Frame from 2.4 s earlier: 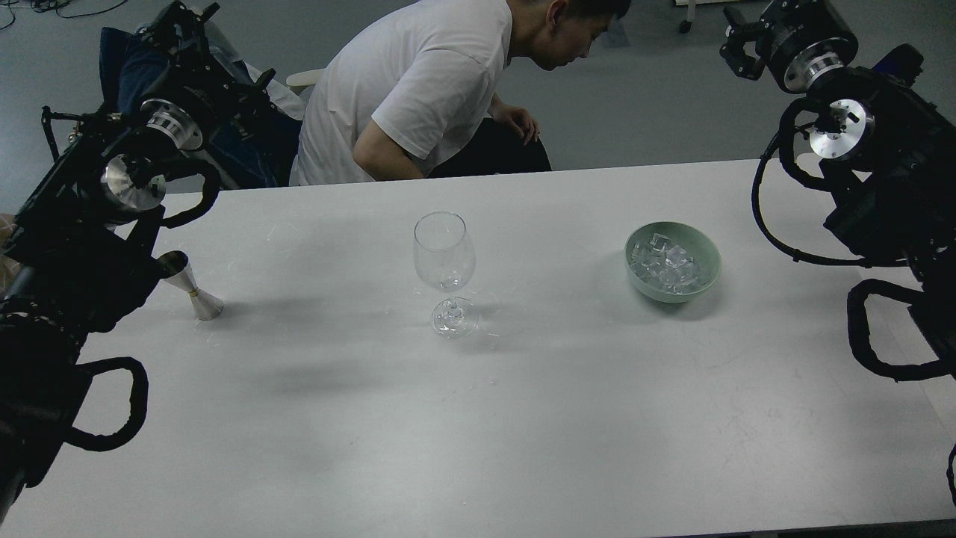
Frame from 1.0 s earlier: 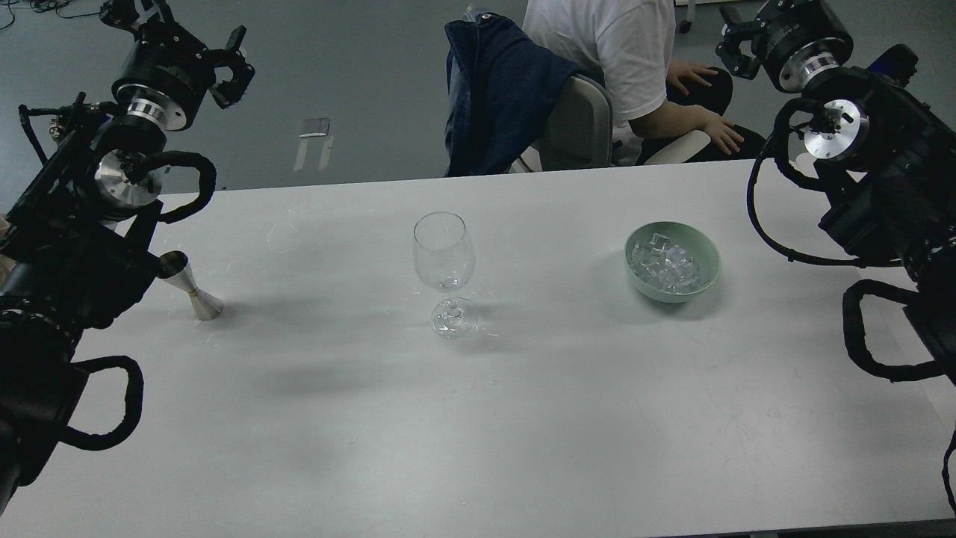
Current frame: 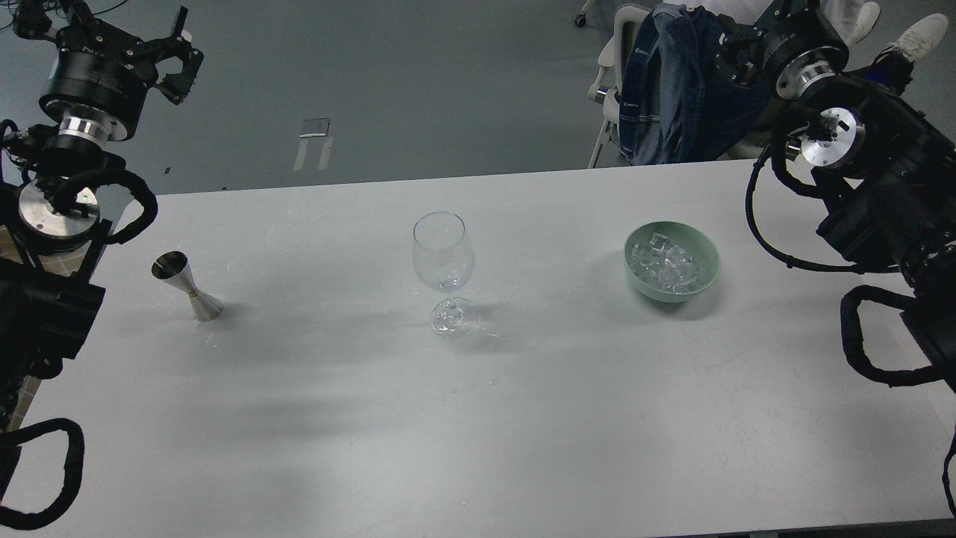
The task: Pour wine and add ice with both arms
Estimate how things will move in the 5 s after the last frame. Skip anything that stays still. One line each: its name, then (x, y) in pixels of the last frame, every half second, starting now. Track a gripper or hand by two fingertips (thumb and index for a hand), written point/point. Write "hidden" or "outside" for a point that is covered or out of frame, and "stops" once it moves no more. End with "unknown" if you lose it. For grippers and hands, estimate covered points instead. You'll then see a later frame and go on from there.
metal jigger: (188, 285) (188, 285) (188, 285) (188, 285) (188, 285) (188, 285) (188, 283) (186, 266) (194, 236) (218, 206) (241, 176)
left robot hand: (184, 9)/(78, 0) (184, 149)/(82, 124) (201, 289)/(118, 272) (204, 291)/(137, 279) (204, 288)/(152, 282) (206, 279)/(163, 282) (208, 269)/(171, 277) (204, 255)/(174, 265) (213, 229)/(186, 239) (239, 202)/(210, 210) (265, 174)/(234, 181)
right robot hand: (721, 21)/(777, 0) (724, 25)/(778, 0) (727, 30)/(781, 0) (734, 28)/(787, 0) (741, 26)/(793, 0) (750, 23)/(802, 0) (754, 23)/(807, 0) (751, 26)/(805, 0) (757, 32)/(812, 1) (770, 40)/(828, 4) (784, 48)/(845, 7)
robot's left gripper: outside/(171, 11) (46, 146)/(141, 177) (127, 278)/(197, 291) (156, 298)/(203, 303) (162, 293)/(202, 296) (167, 277)/(206, 279) (180, 267)/(207, 268) (184, 253)/(198, 254) (174, 221)/(187, 222) (174, 147)/(187, 148) (236, 157)/(248, 160)
robot's right gripper: outside/(723, 17) outside/(725, 18) outside/(730, 21) outside/(735, 23) outside/(747, 22) outside/(748, 18) outside/(755, 20) outside/(751, 22) outside/(753, 27) outside/(767, 26) outside/(789, 37)

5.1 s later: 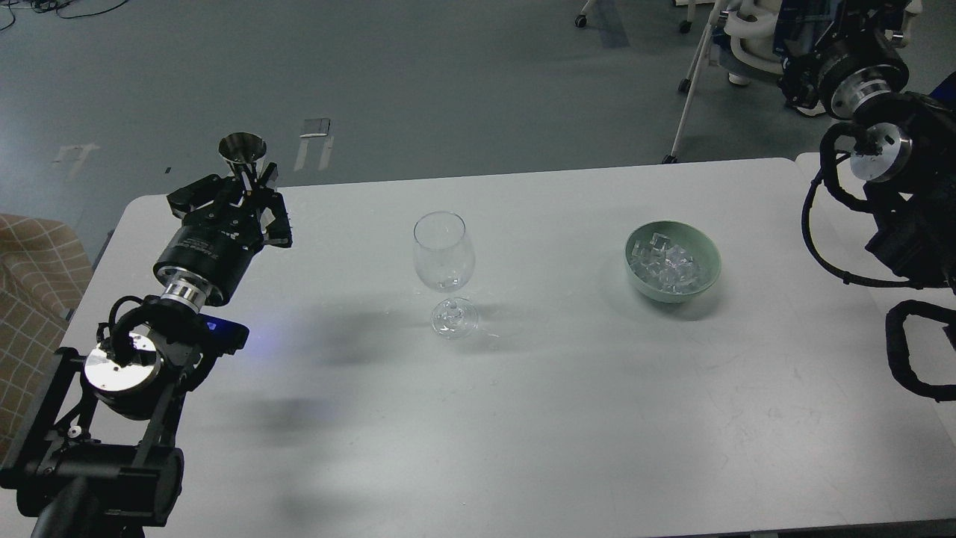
metal jigger: (246, 169) (339, 194) (381, 206) (384, 209) (380, 188) (373, 171) (360, 137) (364, 118) (370, 111) stops
left robot hand: (270, 167)/(239, 175) (361, 194)/(330, 202) (400, 208)/(370, 212) (400, 214)/(372, 212) (392, 197)/(366, 186) (383, 183)/(357, 165) (363, 150)/(349, 123) (362, 131)/(358, 95) (366, 122)/(365, 83) stops
right robot hand: (787, 49)/(848, 7) (789, 52)/(851, 7) (796, 49)/(860, 4) (796, 52)/(862, 4) (796, 52)/(862, 4) (795, 52)/(862, 4) (795, 52)/(862, 4) (803, 49)/(869, 3) stops
robot's left gripper: (258, 163)/(270, 167) (350, 187)/(360, 192) (390, 196)/(400, 202) (391, 195)/(400, 202) (383, 170)/(392, 179) (376, 153)/(384, 162) (357, 113)/(364, 123) (361, 89)/(368, 100) (365, 82)/(372, 94) stops

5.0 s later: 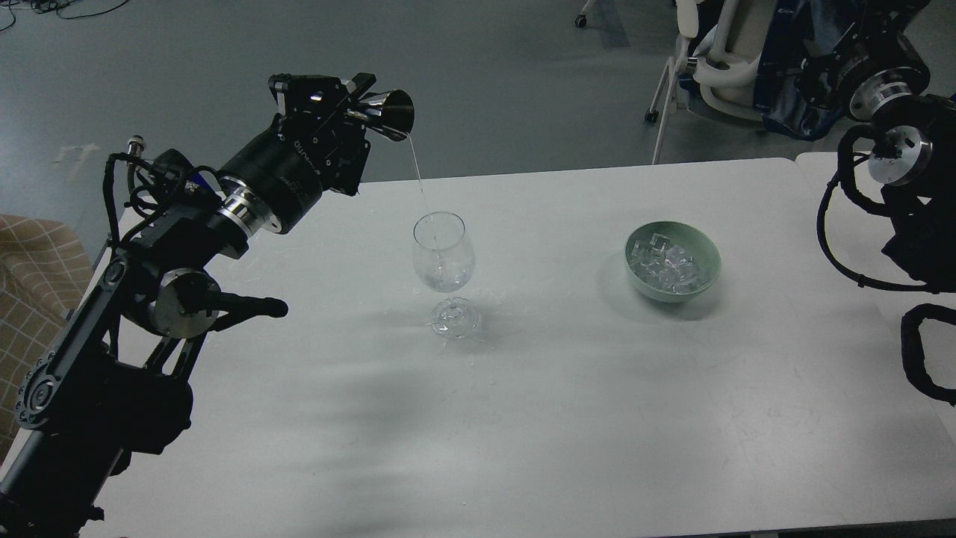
metal jigger: (373, 112) (377, 116) (378, 119) (360, 129) (320, 174) (280, 218) (239, 224) (230, 250) stops
left robot hand: (366, 120)/(367, 81) (368, 119)/(372, 81) (368, 120)/(373, 81) (356, 133)/(354, 100) (325, 174)/(313, 160) (295, 215)/(272, 220) (255, 219)/(229, 228) (250, 226)/(204, 231) (247, 227)/(198, 219) (245, 185)/(180, 170) (244, 105)/(164, 73)
right robot hand: (807, 49)/(874, 3) (807, 49)/(874, 3) (807, 49)/(874, 3) (813, 57)/(878, 8) (832, 81)/(889, 23) (850, 104)/(901, 39) (854, 115)/(904, 48) (852, 115)/(900, 46) (853, 114)/(902, 45) (866, 81)/(914, 29) (889, 15)/(929, 0)
robot's left gripper: (370, 79)/(375, 91) (374, 77)/(377, 90) (380, 78)/(382, 89) (328, 74)/(337, 86) (259, 170)/(270, 175) (277, 217)/(288, 219) (233, 213)/(249, 216) (217, 221)/(249, 226) (205, 219)/(252, 227) (181, 187)/(243, 199) (152, 56)/(228, 88)
robot's right gripper: outside/(807, 41) outside/(808, 42) outside/(810, 41) outside/(819, 50) (875, 15)/(826, 79) (903, 41)/(855, 103) (904, 56)/(857, 117) (902, 49)/(854, 111) (903, 49)/(855, 111) (916, 15)/(864, 81) outside

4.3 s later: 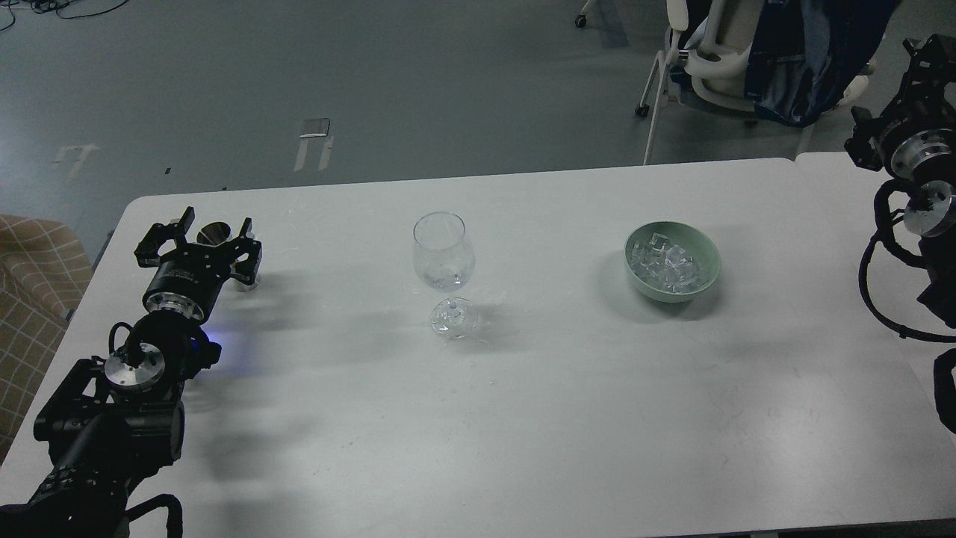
clear ice cube: (660, 245) (660, 245) (660, 245) (660, 245) (660, 245) (660, 248) (665, 252) (658, 217) (575, 135) (452, 185) (426, 206)
left robot hand: (248, 221)/(190, 211) (239, 105)/(158, 78) (255, 106)/(178, 61) (255, 122)/(178, 78) (245, 129)/(166, 88) (236, 142)/(157, 103) (232, 140)/(152, 103) (222, 138)/(141, 101) (211, 136)/(128, 99) (193, 130)/(107, 93) (188, 131)/(103, 95)
right robot hand: (856, 111)/(907, 42) (889, 15)/(929, 0) outside outside (666, 247)/(655, 232) (663, 260)/(651, 246) (669, 260)/(659, 248) (663, 224)/(648, 209) (580, 143)/(562, 125) (459, 193)/(438, 176) (433, 215)/(411, 198)
robot's left gripper: (188, 210)/(247, 220) (160, 76)/(234, 101) (179, 65)/(250, 105) (175, 78)/(246, 117) (167, 91)/(239, 128) (158, 107)/(230, 140) (153, 107)/(226, 139) (139, 106)/(214, 138) (131, 102)/(207, 135) (108, 96)/(186, 129) (102, 98)/(181, 131)
robot's right gripper: (910, 43)/(861, 105) outside outside (675, 160)/(722, 148) (658, 239)/(689, 226) (656, 255)/(677, 246) (661, 256)/(676, 249) (662, 239)/(662, 239) (580, 107)/(580, 107) (421, 197)/(421, 197) (419, 202)/(421, 200)

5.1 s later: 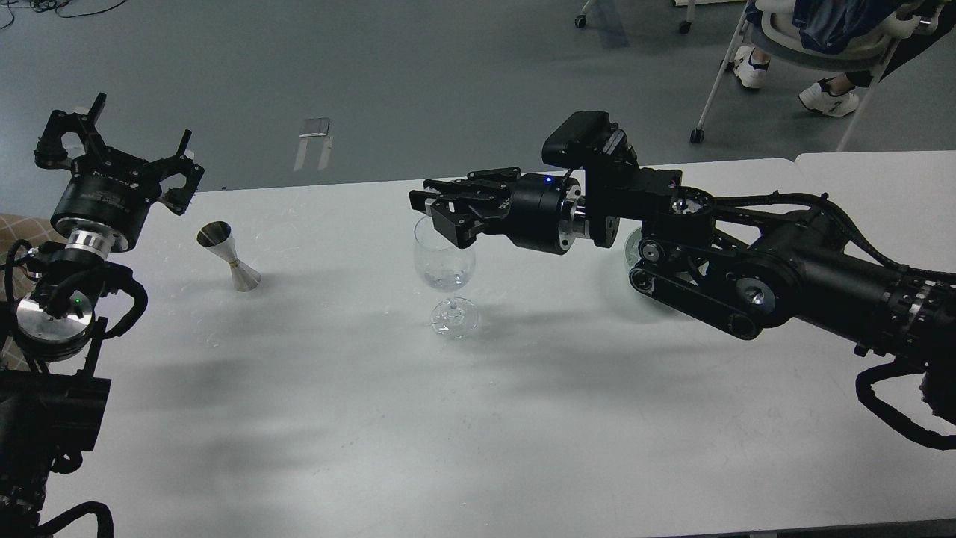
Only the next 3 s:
clear ice cube: (426, 206) (426, 208) (444, 273) stops
left robot hand: (188, 131)/(103, 96) (188, 131)/(102, 96) (187, 131)/(100, 94) (190, 136)/(105, 97) (185, 118)/(97, 78) (195, 111)/(107, 69) (218, 124)/(136, 79)
right robot hand: (433, 215)/(411, 197) (433, 217)/(411, 199) (433, 218)/(408, 200) (435, 128)/(408, 104) outside (730, 40)/(795, 3) (733, 55)/(804, 7)
robot's left gripper: (103, 98)/(182, 131) (102, 98)/(181, 131) (102, 98)/(181, 130) (105, 99)/(184, 134) (97, 81)/(178, 115) (99, 65)/(184, 103) (148, 89)/(221, 130)
robot's right gripper: (417, 203)/(423, 199) (413, 209)/(427, 197) (411, 210)/(431, 194) (411, 111)/(459, 95) outside outside outside/(730, 37)

